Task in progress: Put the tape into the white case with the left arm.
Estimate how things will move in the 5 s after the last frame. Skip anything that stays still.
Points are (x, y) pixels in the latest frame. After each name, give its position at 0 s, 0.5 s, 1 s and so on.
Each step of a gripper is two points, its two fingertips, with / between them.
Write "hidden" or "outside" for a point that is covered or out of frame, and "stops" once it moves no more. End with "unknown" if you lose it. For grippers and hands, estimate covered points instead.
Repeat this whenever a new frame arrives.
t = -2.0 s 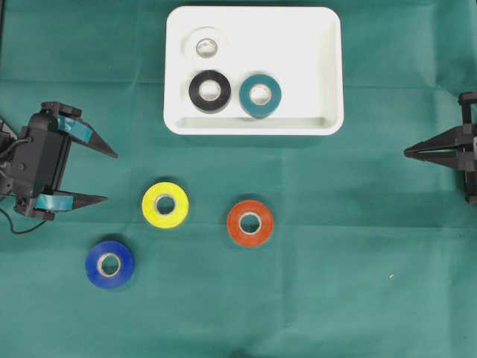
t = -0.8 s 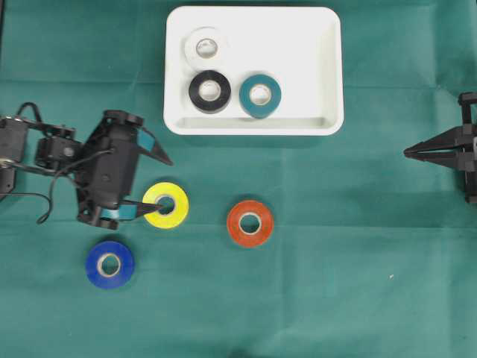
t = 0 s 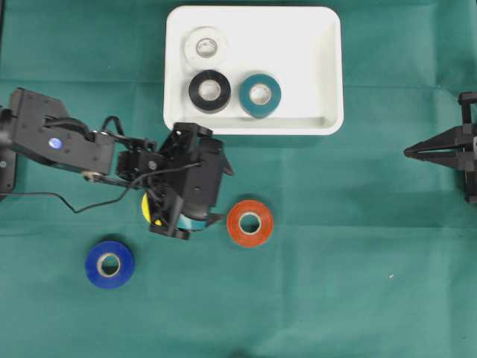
orange tape roll: (250, 223) (250, 223) (250, 223) (252, 219) (256, 210) (272, 180) (295, 138) (310, 104) (303, 98) stops
robot's left gripper: (233, 171)/(222, 219) (256, 182)/(248, 228) (262, 188)/(255, 233) (261, 195)/(258, 212) (263, 192)/(261, 205) (271, 149)/(269, 163) (307, 98)/(306, 112) (320, 78)/(319, 92) (322, 63)/(318, 110) (309, 75)/(304, 124) (252, 88)/(247, 141)

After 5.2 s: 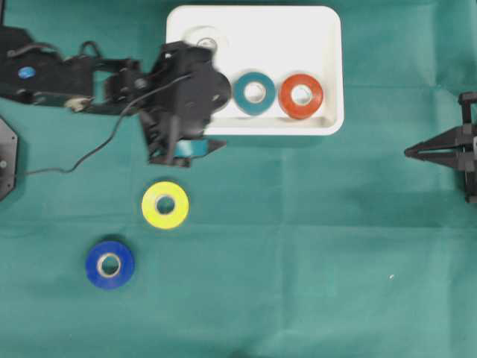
robot's left gripper: (230, 93)/(224, 145) (165, 101)/(159, 153) (141, 116)/(133, 167) (125, 139)/(111, 189) (111, 146)/(96, 195) (132, 155)/(117, 202) (175, 174)/(159, 218) (185, 168)/(170, 210) (186, 173)/(175, 203) (180, 184)/(176, 195) (172, 185)/(167, 197)

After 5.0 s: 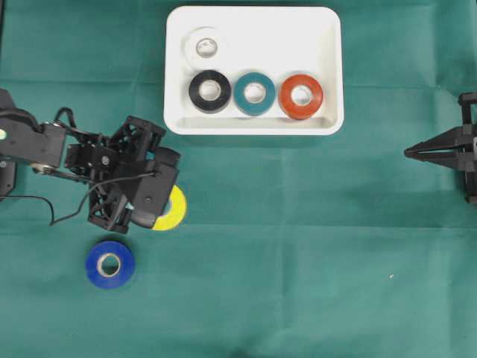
yellow tape roll: (163, 207) (190, 170) (238, 123) (279, 90) (297, 77) stops
robot's left gripper: (172, 185)/(167, 197) (192, 151)/(189, 164) (243, 98)/(241, 110) (291, 66)/(290, 78) (305, 45)/(305, 57) (307, 37)/(305, 87) (282, 54)/(280, 104) (236, 75)/(232, 127) (190, 92)/(185, 144) (148, 97)/(144, 149) (139, 123)/(129, 173)

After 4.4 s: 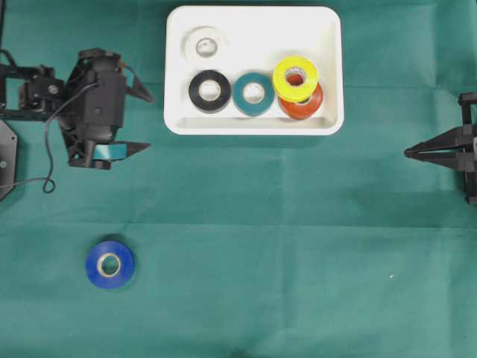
robot's left gripper: (153, 97)/(148, 148) (143, 117)/(134, 168) (109, 142)/(96, 193) (98, 146)/(84, 198) (93, 172)/(73, 220) (86, 191)/(64, 236) (109, 216)/(85, 258) (129, 231)/(104, 271) (135, 232)/(113, 268) (128, 245)/(122, 256) (124, 241)/(117, 253)

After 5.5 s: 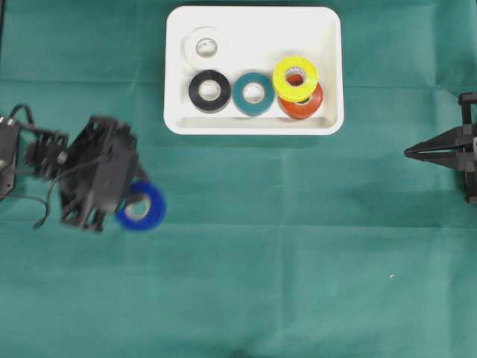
blue tape roll: (140, 206) (186, 137) (211, 105) (232, 81) (247, 62) stops
robot's left gripper: (147, 186)/(143, 199) (191, 113)/(190, 125) (232, 64)/(233, 76) (250, 46)/(251, 58) (248, 25)/(253, 74) (232, 48)/(235, 98) (206, 90)/(207, 142) (169, 111)/(168, 163) (145, 119)/(142, 172) (127, 122)/(123, 175) (127, 123)/(123, 176)

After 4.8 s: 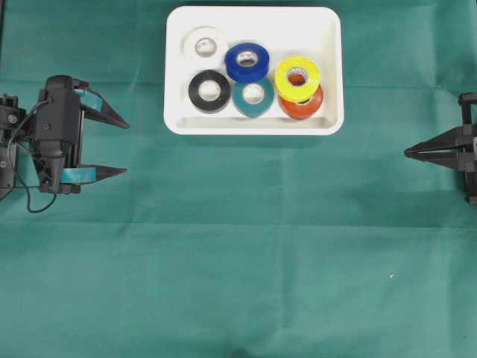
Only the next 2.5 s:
robot's left gripper: (127, 122)/(123, 174) (121, 120)/(116, 174) (87, 114)/(82, 171) (70, 114)/(65, 171) (69, 115)/(64, 172) (61, 111)/(57, 169)

